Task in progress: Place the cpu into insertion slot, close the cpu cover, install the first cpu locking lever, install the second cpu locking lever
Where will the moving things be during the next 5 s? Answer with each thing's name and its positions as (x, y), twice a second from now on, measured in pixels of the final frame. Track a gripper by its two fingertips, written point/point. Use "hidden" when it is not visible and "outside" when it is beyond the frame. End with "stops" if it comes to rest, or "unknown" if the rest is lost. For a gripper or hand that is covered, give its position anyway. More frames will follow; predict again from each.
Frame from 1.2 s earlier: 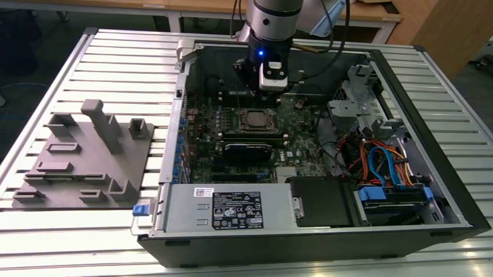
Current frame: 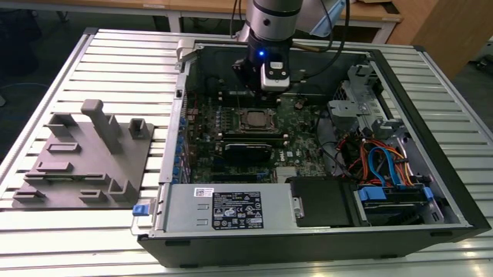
gripper: (256, 109)/(256, 109) (256, 109)/(256, 109) (256, 109)/(256, 109) (256, 109)/(256, 109) (256, 109)/(255, 109) (253, 110)/(252, 110) (249, 110)/(249, 110) (249, 110)/(249, 110) (246, 110)/(246, 110) (241, 110)/(241, 110) (240, 110)/(240, 110)

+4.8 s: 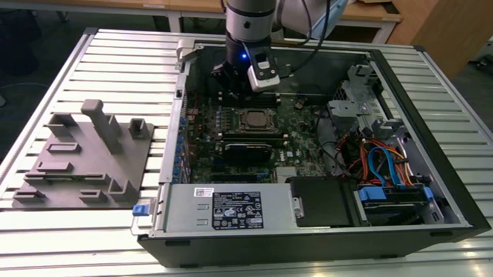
gripper: (240, 110)/(240, 110) (240, 110)/(240, 110) (240, 110)/(240, 110) (239, 110)/(239, 110) (237, 110)/(237, 110) (235, 110)/(235, 110) (234, 110)/(233, 110) stops

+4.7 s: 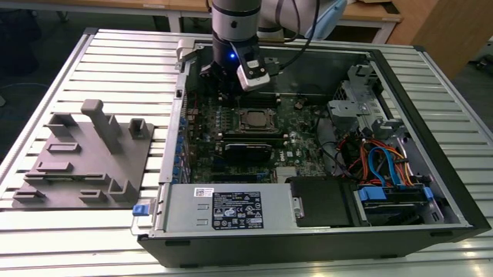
gripper: (231, 110)/(230, 110) (230, 108)/(230, 108) (230, 106)/(230, 106) (230, 103)/(230, 103) (231, 102)/(230, 102) (231, 100)/(230, 100) (231, 99)/(230, 99) stops

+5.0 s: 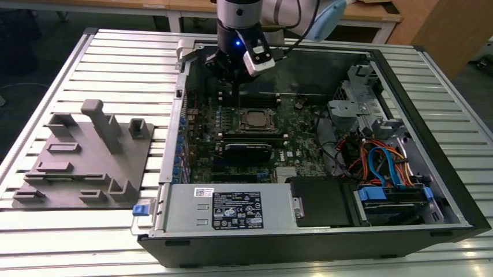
metal CPU locking lever: (240, 101) (241, 100) (245, 100) (252, 102) stops
gripper: (235, 98)/(234, 98) (237, 98)/(237, 98) (240, 98)/(240, 98) (242, 98)/(241, 98) (242, 98)/(242, 98) (242, 98)/(242, 98) (242, 97)/(242, 97) (243, 97)/(243, 97) (243, 99)/(243, 99) stops

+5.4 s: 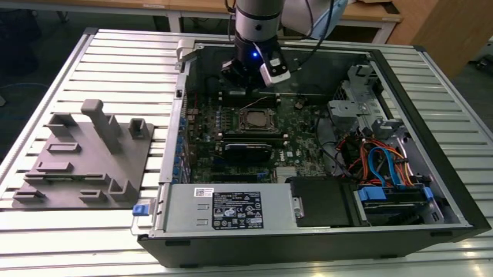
gripper: (247, 102)/(247, 102) (248, 102)/(247, 102) (249, 102)/(249, 102) (251, 102)/(251, 102) (252, 103)/(251, 103) (253, 103)/(253, 103) (254, 103)/(254, 103) (255, 103)/(255, 103) (256, 103)/(256, 103) stops

